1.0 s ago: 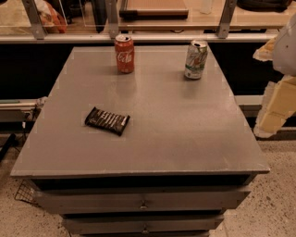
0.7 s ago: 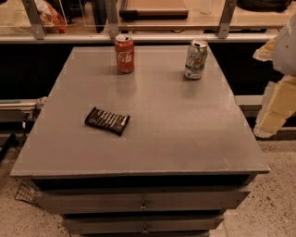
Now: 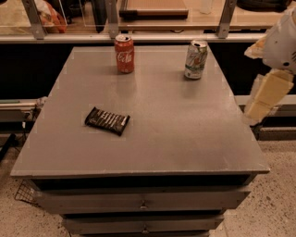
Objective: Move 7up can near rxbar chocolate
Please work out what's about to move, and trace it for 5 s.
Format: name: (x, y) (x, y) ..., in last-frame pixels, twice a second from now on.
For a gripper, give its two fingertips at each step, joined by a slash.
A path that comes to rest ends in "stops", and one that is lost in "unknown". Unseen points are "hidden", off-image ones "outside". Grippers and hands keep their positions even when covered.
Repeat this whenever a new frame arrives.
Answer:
silver and green 7up can: (196, 60) (196, 60) (196, 60) (196, 60) (196, 58) (196, 56) (190, 60) (182, 64) (177, 69) (169, 75) (160, 81)
robot gripper: (248, 122)/(246, 53) (224, 96)/(233, 45) (205, 79)/(218, 41) (190, 65)/(203, 40) (186, 61)/(194, 44) (185, 58)/(191, 49) (180, 61)/(186, 52) (173, 66)/(179, 56) (167, 71)/(174, 60) (159, 78)/(166, 66) (150, 85)/(157, 72)

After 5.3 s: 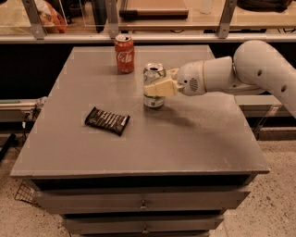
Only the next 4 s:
silver and green 7up can: (154, 86) (144, 70) (136, 66) (137, 79) (138, 88) (137, 93) (135, 96) stops
robot gripper: (145, 90)/(152, 76) (132, 77)/(142, 61) (123, 74)/(134, 56) (126, 87)/(135, 69) (128, 97)/(136, 77) (127, 102)/(135, 82) (125, 105)/(133, 85) (127, 110)/(142, 75) (151, 92)/(169, 47)

